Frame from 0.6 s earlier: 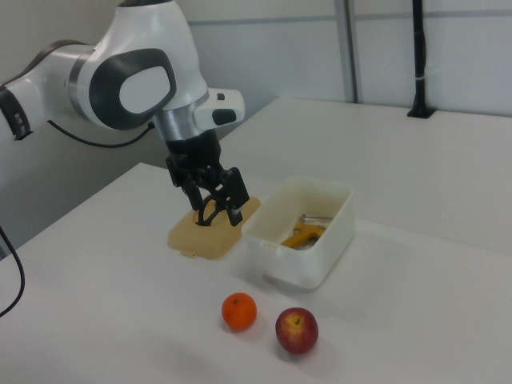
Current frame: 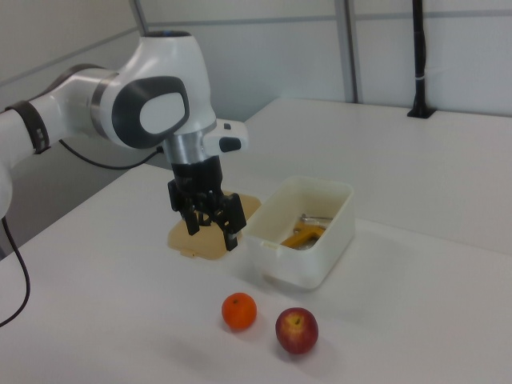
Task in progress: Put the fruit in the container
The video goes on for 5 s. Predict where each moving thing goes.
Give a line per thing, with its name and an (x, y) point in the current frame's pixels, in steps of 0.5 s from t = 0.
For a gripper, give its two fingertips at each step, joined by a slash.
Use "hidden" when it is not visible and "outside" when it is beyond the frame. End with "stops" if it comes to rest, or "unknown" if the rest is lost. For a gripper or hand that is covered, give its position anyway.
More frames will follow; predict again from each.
orange: (239, 311) (239, 311) (239, 311) (239, 311) (239, 290) (266, 265) (292, 240) (308, 225) (310, 224) stops
gripper: (232, 247)/(197, 234) (248, 287)/(215, 273) (256, 312)/(222, 300) (252, 313)/(221, 303) (250, 292)/(225, 285) (254, 210)/(228, 206) (286, 192)/(261, 185) (274, 215)/(242, 207) (283, 282)/(244, 274) (308, 326)/(268, 317) (314, 336)/(277, 327)

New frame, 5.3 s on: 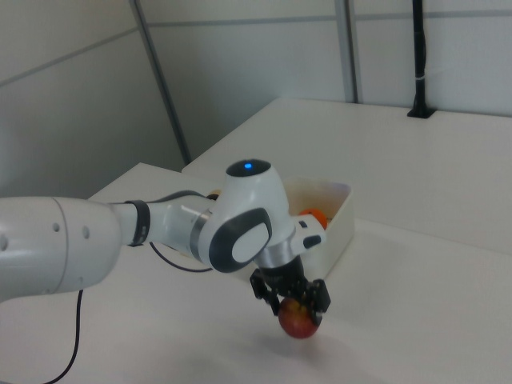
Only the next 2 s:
red apple: (299, 315) (282, 247) (272, 197) (286, 213) (300, 229)
gripper: (318, 322)/(281, 314) (300, 235)/(264, 231) (286, 205)/(257, 196) (286, 215)/(256, 203) (248, 237)/(217, 225)

